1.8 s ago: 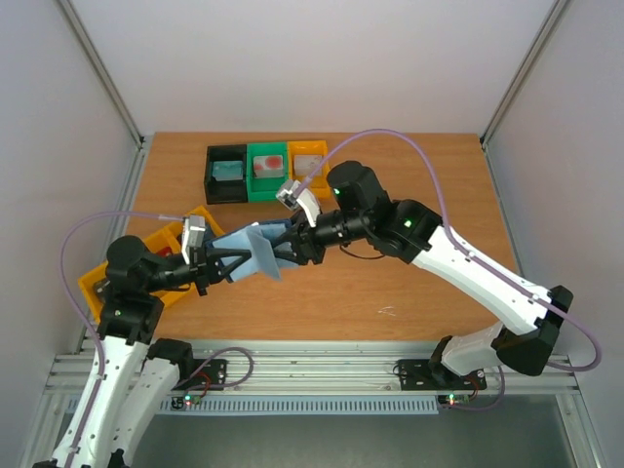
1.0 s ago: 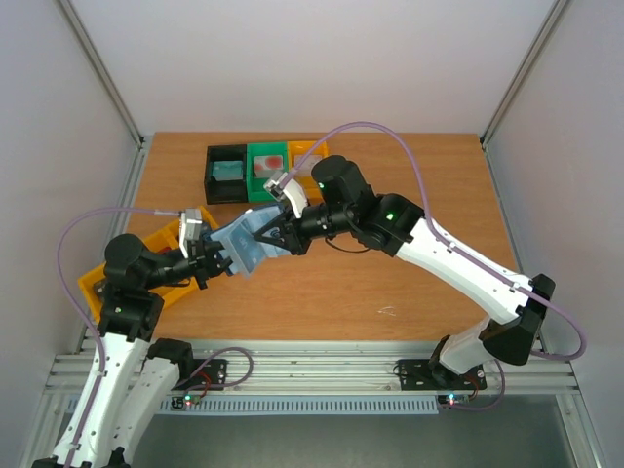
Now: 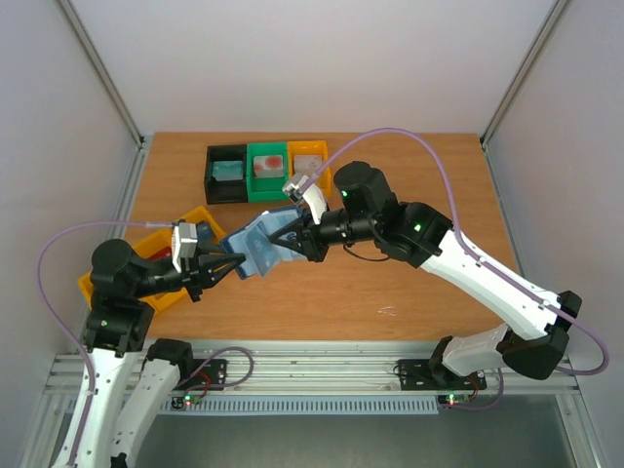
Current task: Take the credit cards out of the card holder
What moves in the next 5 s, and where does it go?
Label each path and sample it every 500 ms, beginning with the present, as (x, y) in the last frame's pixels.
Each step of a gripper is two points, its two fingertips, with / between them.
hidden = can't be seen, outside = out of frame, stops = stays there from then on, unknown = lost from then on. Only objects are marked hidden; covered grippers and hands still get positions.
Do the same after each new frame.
blue card holder: (262, 242) (253, 247) (245, 248) (255, 239) (255, 249) (255, 253) (263, 256) (270, 258) (271, 255) (261, 252) (253, 247)
robot's left gripper: (243, 251)/(244, 255) (240, 241)/(245, 256) (241, 239)/(248, 265) (240, 242)/(249, 274) (244, 257)/(244, 258) (244, 266)/(244, 267) (235, 248)/(243, 274) (234, 254)/(243, 282) (239, 243)/(247, 265) (247, 261)/(247, 262) (246, 257)/(246, 258)
robot's right gripper: (272, 238)/(273, 235) (261, 245)/(262, 242) (254, 245)/(255, 242) (263, 236)/(264, 233) (264, 249)/(265, 240) (263, 249)/(263, 246) (272, 254)/(273, 250) (278, 258)/(278, 254) (271, 258)/(271, 254) (269, 249)/(269, 245) (258, 263)/(262, 230)

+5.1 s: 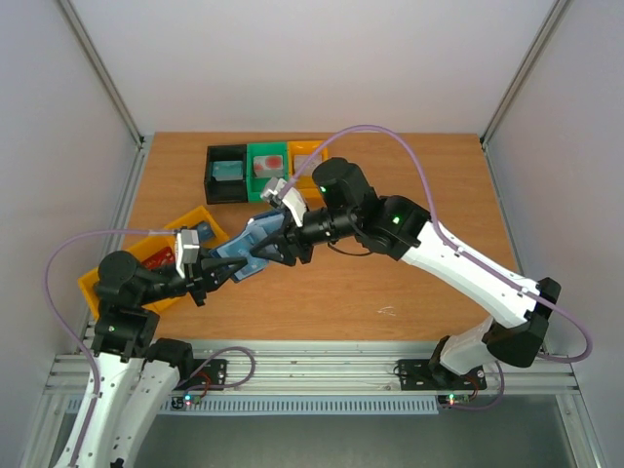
blue card holder: (251, 246) (253, 249) (275, 241) (271, 240) (269, 245) (255, 251) (240, 243) (227, 228) (232, 237) (244, 247) (275, 223)
blue striped credit card: hidden hidden hidden hidden hidden hidden hidden (229, 235) (237, 240) (253, 250) hidden
robot's left gripper: (246, 257)/(246, 259) (244, 252)/(246, 265) (239, 251)/(243, 272) (238, 243)/(244, 274) (241, 254)/(242, 258) (238, 243)/(244, 259) (240, 250)/(241, 251) (205, 226)/(206, 227) (217, 233)/(218, 235) (232, 249)/(232, 250) (193, 222)/(224, 238)
robot's right gripper: (253, 255)/(256, 233) (259, 244)/(260, 241) (278, 237)/(278, 234) (271, 233)/(271, 230) (269, 238)/(269, 236) (262, 242)/(263, 240) (252, 259)/(254, 238) (267, 258)/(278, 226) (258, 261)/(270, 222) (256, 248)/(257, 242) (286, 227)/(289, 224)

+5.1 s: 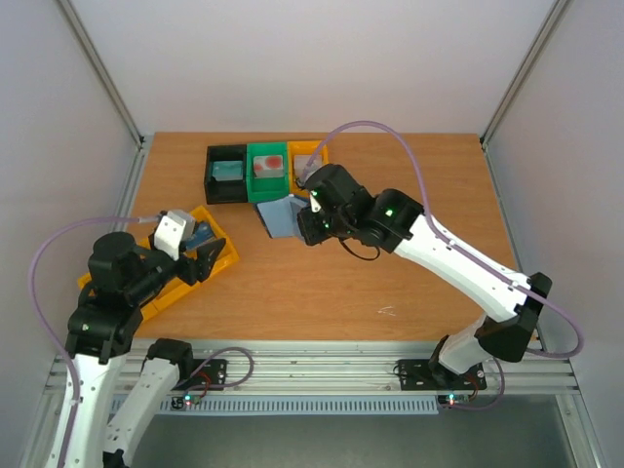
blue card holder: (284, 216) (258, 246) (253, 251) (249, 240) (248, 217) (247, 215) (247, 223) (248, 224) (247, 226) (251, 228) (268, 230)
blue striped credit card: hidden (270, 249) (263, 255) (262, 243) (264, 221) (263, 219) (263, 228) (263, 231) (262, 232) stops
robot's left gripper: (200, 224)/(225, 240) (248, 247)/(251, 256) (248, 248)/(251, 258) (240, 240)/(246, 254) (240, 223)/(244, 234) (249, 218)/(258, 223) (248, 224)/(256, 233) (249, 225)/(252, 236) (251, 229)/(251, 229) (247, 232)/(247, 232) (244, 236)/(244, 236)
robot's right gripper: (301, 220)/(304, 217) (271, 247)/(274, 243) (261, 258)/(262, 254) (259, 246)/(261, 242) (271, 219)/(273, 215) (263, 220)/(266, 216) (262, 229)/(263, 225) (264, 231)/(265, 227) (263, 230)/(263, 225) (268, 249)/(269, 234) (279, 244)/(279, 239)

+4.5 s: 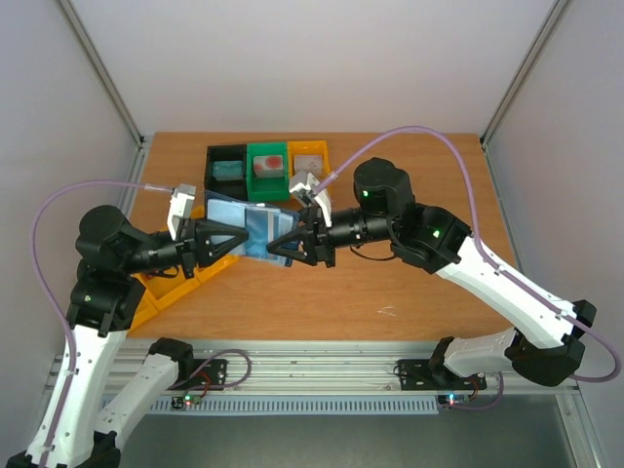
blue card holder: (253, 228) (269, 230) (288, 229) (307, 217) (312, 215) (322, 217) (329, 221) (330, 224) (329, 225) (328, 226) (323, 226)
blue striped credit card: (261, 233) (259, 235) (252, 233) (225, 224) (200, 232) hidden hidden hidden hidden hidden (201, 232)
robot's left gripper: (246, 231)/(246, 231) (244, 236)/(244, 236) (241, 235)/(241, 235) (210, 228)/(210, 228) (188, 249)/(188, 249) (200, 231)/(200, 231) (194, 223)/(194, 223) (187, 227)/(187, 227) (188, 228)/(188, 228) (184, 217)/(194, 234) (194, 181)/(219, 210)
robot's right gripper: (269, 249)/(270, 234) (280, 244)/(280, 239) (306, 243)/(306, 238) (325, 223)/(327, 219) (328, 220)/(329, 216) (340, 224)/(341, 220) (345, 230)/(347, 226) (350, 232)/(352, 228) (346, 231)/(348, 228) stops

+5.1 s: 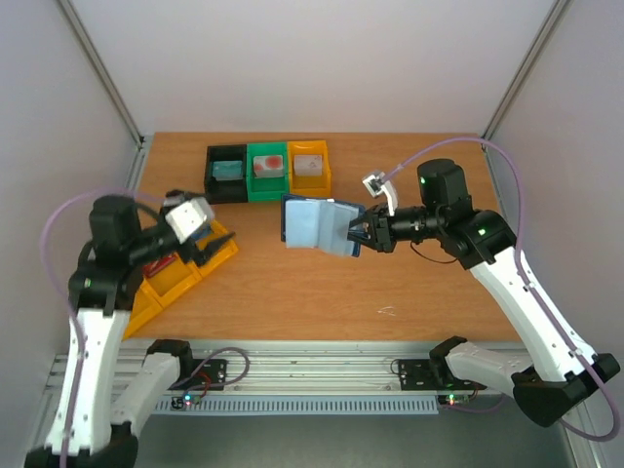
blue card holder: (322, 225) (285, 250) (279, 249) (276, 252) (273, 257) (271, 257) (273, 252) (272, 248) (267, 249) (269, 246) (273, 247)
robot's left gripper: (210, 196)/(234, 233) (260, 243)/(264, 274) (271, 257)/(271, 258) (269, 255)/(269, 256) (265, 266)/(265, 267) (265, 265)/(265, 266) (265, 252)/(265, 261) (259, 234)/(264, 267) (264, 245)/(264, 246) (261, 241)/(261, 242) (261, 247)/(261, 248)
robot's right gripper: (340, 231)/(341, 227) (306, 254)/(307, 250) (301, 264)/(306, 239) (316, 251)/(322, 232) (309, 249)/(313, 234) (283, 259)/(285, 237) (276, 244)/(276, 241) (282, 240)/(283, 238) (271, 242)/(273, 236) (294, 251)/(303, 225) (293, 244)/(295, 237)

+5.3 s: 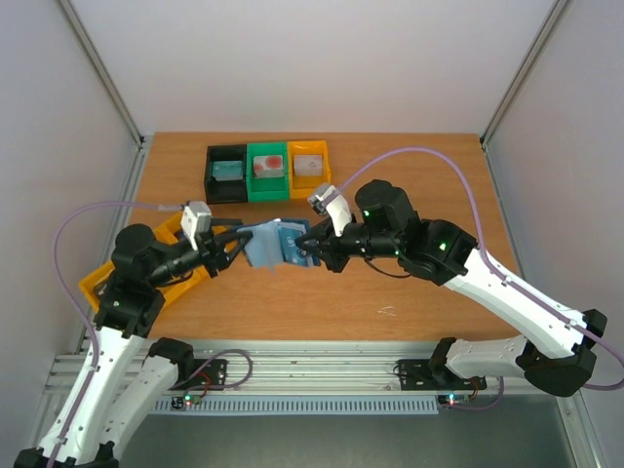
blue card holder: (278, 243) (279, 242) (274, 245) (264, 252) (263, 254) (257, 243) stops
robot's left gripper: (242, 221)/(251, 232) (232, 226)/(243, 233) (262, 245)/(266, 253) (264, 250)/(266, 258) (264, 255)/(264, 255) (261, 241)/(263, 250) (263, 244)/(263, 244) (258, 244)/(258, 244) (257, 248)/(257, 248) (256, 241)/(256, 247) (257, 240)/(258, 249)
robot's right gripper: (299, 239)/(300, 237) (327, 231)/(328, 229) (281, 245)/(282, 243) (278, 252)/(278, 249) (280, 252)/(281, 249) (275, 240)/(276, 238) (272, 238)/(275, 228) (288, 243)/(290, 235) (290, 245)/(290, 243) stops

